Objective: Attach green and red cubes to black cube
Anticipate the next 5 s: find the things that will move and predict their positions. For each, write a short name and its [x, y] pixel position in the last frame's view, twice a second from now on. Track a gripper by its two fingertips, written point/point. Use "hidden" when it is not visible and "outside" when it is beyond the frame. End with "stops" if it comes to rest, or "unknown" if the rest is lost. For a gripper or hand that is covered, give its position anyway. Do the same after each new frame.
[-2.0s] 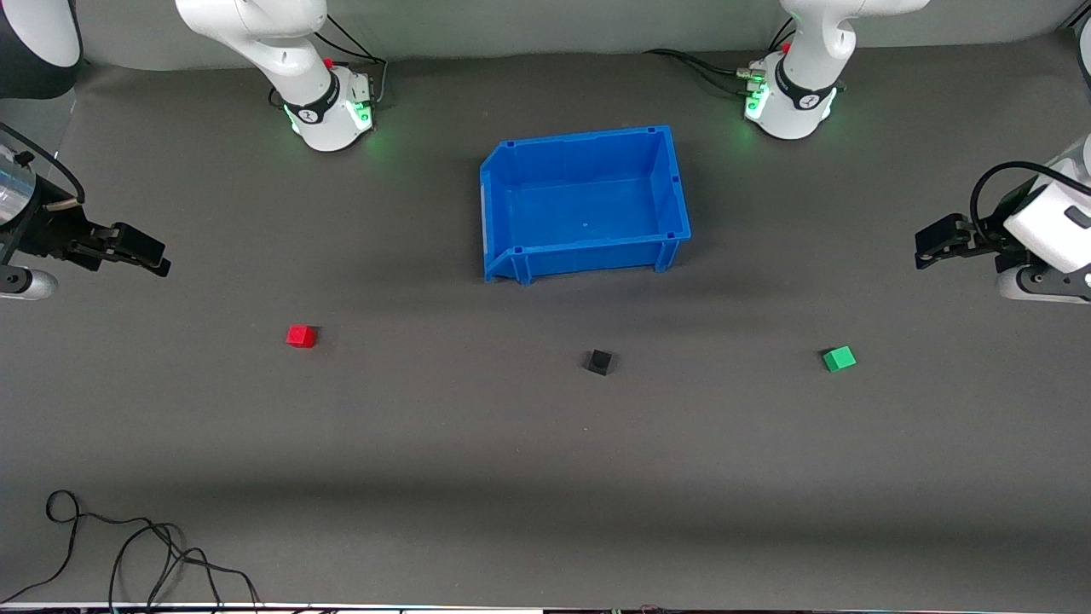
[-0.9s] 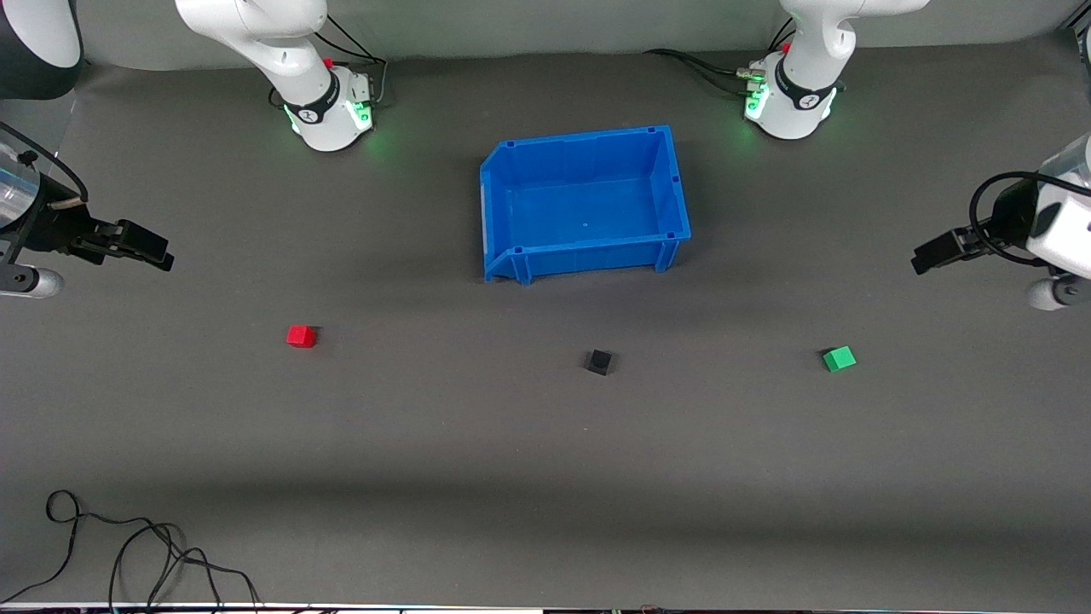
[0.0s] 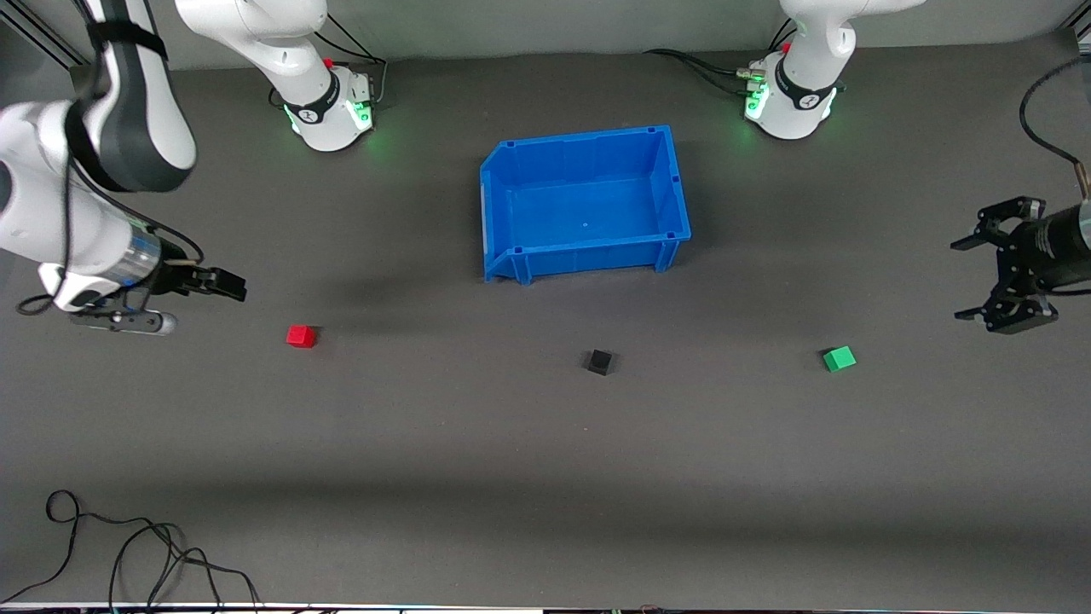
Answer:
red cube: [302, 336] [302, 336] [302, 336] [302, 336] [302, 336] [302, 336] [302, 336] [303, 336] [308, 337] [339, 345] [370, 353]
green cube: [839, 358] [839, 358] [839, 358] [839, 358] [839, 362] [839, 365] [825, 371] [785, 382] [748, 392] [733, 389] [718, 386]
robot's left gripper: [960, 315]/[956, 251] [913, 360]/[905, 304] [882, 369]/[866, 322] [861, 371]/[841, 328] [853, 372]/[833, 331] [843, 363]/[835, 347] [840, 388]/[833, 370] [793, 401]/[789, 383] [752, 404]/[750, 385] [723, 400]/[722, 382] [721, 398]/[721, 380]
robot's right gripper: [193, 291]/[243, 297] [240, 309]/[283, 316] [261, 327]/[301, 335] [273, 337]/[311, 345] [280, 342]/[314, 349] [288, 346]/[311, 350] [289, 346]/[312, 350] [290, 346]/[314, 350] [295, 348]/[313, 351] [296, 349]/[312, 353] [358, 356]/[369, 369]

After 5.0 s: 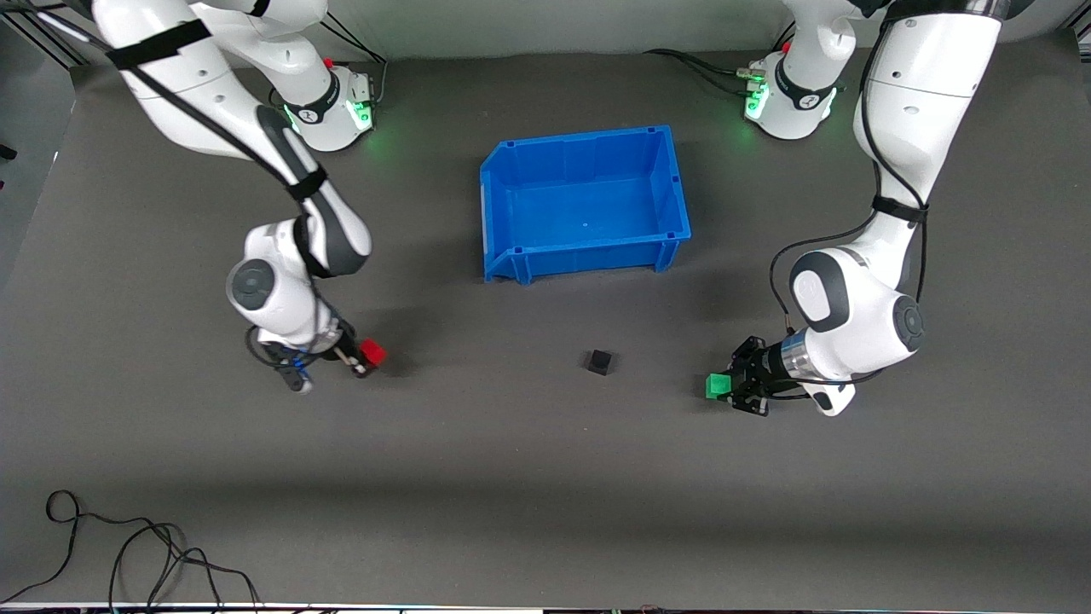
red cube: [372, 353] [450, 378] [503, 379] [540, 354] [539, 358] [542, 358] [552, 357] [563, 356] [563, 361] [563, 367] [566, 369]
green cube: [718, 385] [704, 382] [679, 374] [658, 368] [637, 365] [635, 370] [618, 366] [609, 368] stops
robot's left gripper: [720, 398]/[720, 380] [707, 394]/[707, 376] [680, 386]/[680, 369] [658, 379]/[660, 362] [638, 378]/[640, 361] [635, 381]/[638, 364] [618, 374]/[621, 358] [609, 381]/[610, 364] [604, 379]/[604, 361] [601, 378]/[601, 356] [639, 408]/[637, 363]
robot's right gripper: [361, 357]/[371, 370] [444, 377]/[448, 394] [498, 375]/[498, 394] [533, 346]/[531, 365] [533, 350]/[528, 368] [534, 350]/[529, 368] [546, 349]/[541, 367] [556, 347]/[551, 365] [557, 351]/[552, 369] [556, 360]/[550, 378] [558, 361]/[553, 379]

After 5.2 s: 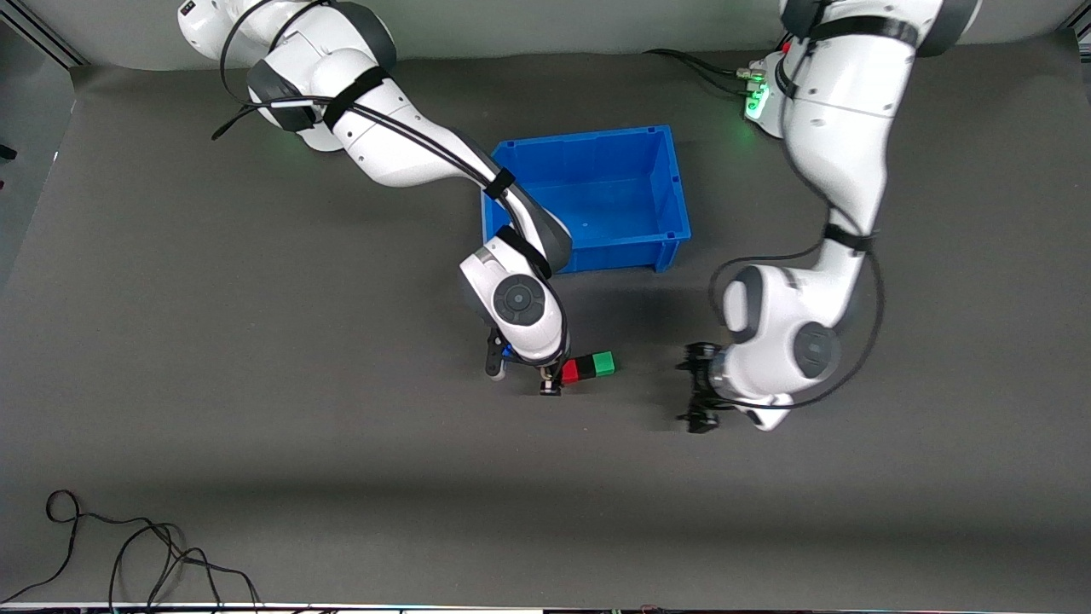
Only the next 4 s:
robot's left gripper: [680, 417]/[679, 370] [803, 398]/[820, 351] [888, 337]/[929, 303] [917, 300]/[979, 295] [914, 287]/[983, 287] [916, 282]/[986, 284] [919, 277]/[988, 278] [920, 267]/[991, 268] [920, 265]/[992, 267]
robot's right gripper: [561, 356]/[558, 384] [533, 343]/[548, 389] [396, 291]/[436, 334] [214, 238]/[268, 267] [127, 222]/[187, 239] [132, 253]/[190, 266] [127, 249]/[186, 261] [118, 255]/[177, 266] [121, 257]/[182, 266]

